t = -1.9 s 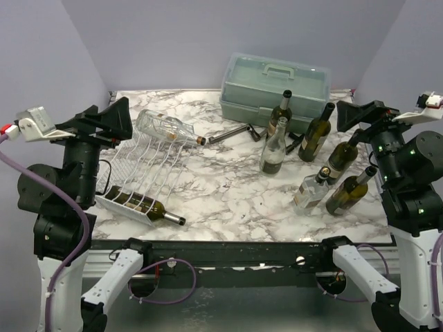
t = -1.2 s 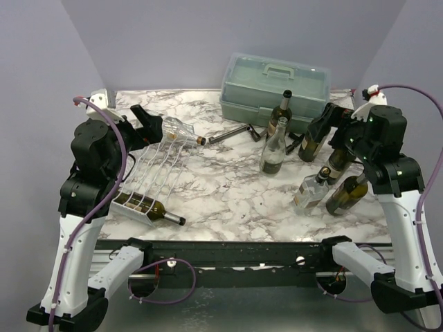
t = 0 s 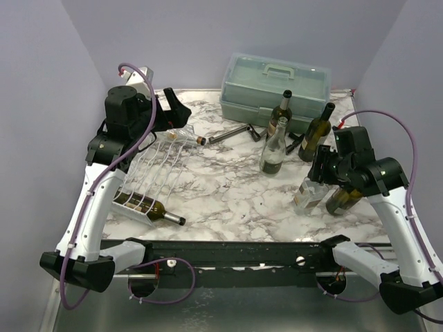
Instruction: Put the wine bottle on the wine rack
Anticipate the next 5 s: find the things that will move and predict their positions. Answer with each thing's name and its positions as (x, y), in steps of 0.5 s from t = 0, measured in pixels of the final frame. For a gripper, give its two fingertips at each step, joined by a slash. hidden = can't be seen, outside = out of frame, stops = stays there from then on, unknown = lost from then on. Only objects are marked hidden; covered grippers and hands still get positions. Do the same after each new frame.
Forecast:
square clear glass bottle: (311, 192) (306, 191) (278, 187) (243, 172) (216, 182) (197, 183) (189, 185) (177, 186) (170, 184) (160, 180) (157, 180)
robot's left gripper: (166, 112)/(190, 110) (169, 120)/(193, 119) (155, 120)/(181, 120) (151, 123)/(176, 121) (148, 124)/(173, 121) stops
robot's right gripper: (311, 175)/(327, 177) (317, 174)/(325, 175) (292, 172)/(298, 174) (271, 165)/(275, 169) (244, 175)/(247, 179) (223, 178)/(226, 182) (217, 182)/(219, 186) (207, 185)/(208, 189) (198, 185)/(199, 189) (187, 182)/(187, 186) (182, 182)/(183, 186)

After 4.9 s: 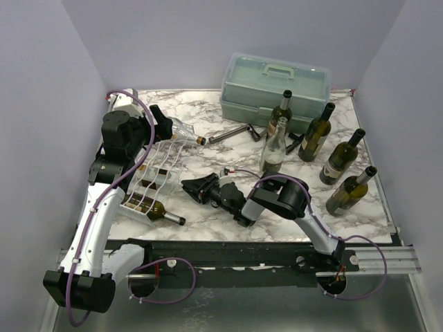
square clear glass bottle: (157, 180) (155, 182) (154, 184) (154, 185) (154, 185) (154, 185) (151, 184) stops
robot's right gripper: (182, 182)/(183, 186) (180, 186)/(181, 190) (181, 188)/(182, 193) (178, 192)/(182, 202) (179, 198)/(189, 207) (188, 198)/(194, 202) (182, 199)/(185, 202) (177, 200)/(180, 203) (175, 201)/(184, 207) (189, 204)/(202, 208) (215, 196)/(234, 191)

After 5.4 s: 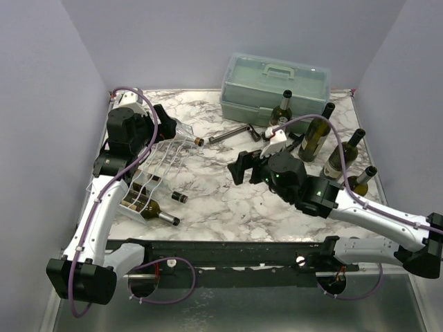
clear wine bottle with dark label: (274, 149) (274, 149) (274, 149) (274, 149) (274, 149) (274, 149) (270, 152) (260, 157) (238, 165) (228, 171) (217, 174)
robot's right gripper: (230, 164)/(254, 157) (265, 119)/(298, 116) (268, 108)/(298, 106) (269, 119)/(293, 117) (269, 127)/(288, 124) (271, 130)/(284, 128) (273, 130)/(281, 128) (267, 136)/(275, 137) (259, 150)/(265, 154) (252, 163)/(255, 169) (247, 165)/(248, 171)

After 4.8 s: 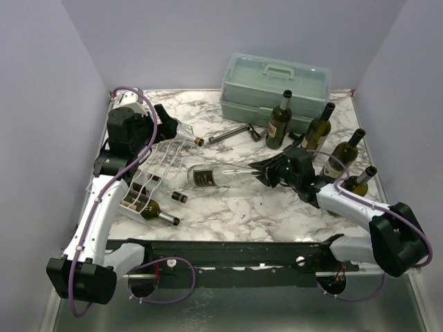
clear wine bottle with dark label: (221, 175) (209, 171) (206, 174) (199, 172) (190, 170) (181, 166) (174, 163) (169, 161) (165, 160) stops
robot's right gripper: (250, 165)/(252, 172) (240, 163)/(241, 169) (236, 167)/(237, 173) (228, 169)/(228, 175) (219, 170)/(219, 176) (210, 166)/(210, 171) (201, 164)/(201, 169) (195, 163)/(195, 168) (191, 162)/(191, 167) stops

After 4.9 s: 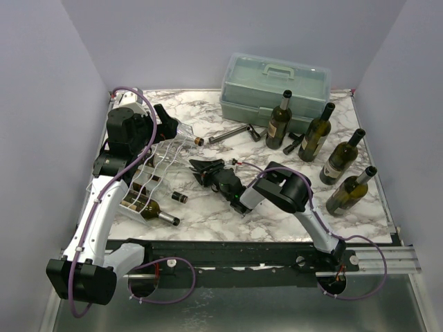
clear wine bottle with dark label: (162, 159) (161, 160) (163, 165) (166, 166) (168, 166) (169, 166) (166, 165) stops
robot's right gripper: (189, 162)/(189, 167) (188, 161)/(187, 170) (189, 163)/(187, 181) (187, 173)/(191, 191) (202, 181)/(210, 197) (209, 179)/(215, 188) (199, 178)/(203, 183) (196, 177)/(199, 181) (194, 175)/(200, 182) (195, 172)/(206, 182) (210, 171)/(227, 175)

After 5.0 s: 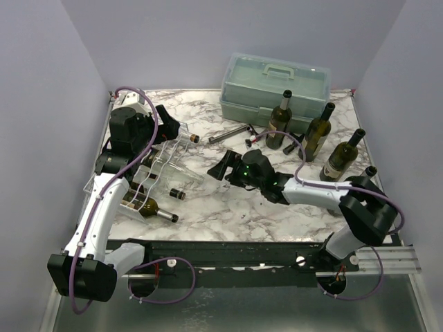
green wine bottle with tan label: (279, 123) (279, 123) (279, 123) (279, 123) (279, 123) (279, 123) (279, 123) (279, 123) (262, 135) (234, 147) (226, 150)
robot's right gripper: (209, 171)/(225, 176) (233, 136)/(257, 135) (273, 75)/(303, 77) (276, 84)/(301, 84) (278, 92)/(297, 93) (277, 101)/(293, 101) (278, 100)/(292, 100) (281, 102)/(288, 102) (271, 113)/(277, 114) (252, 130)/(256, 133) (248, 135)/(252, 138)

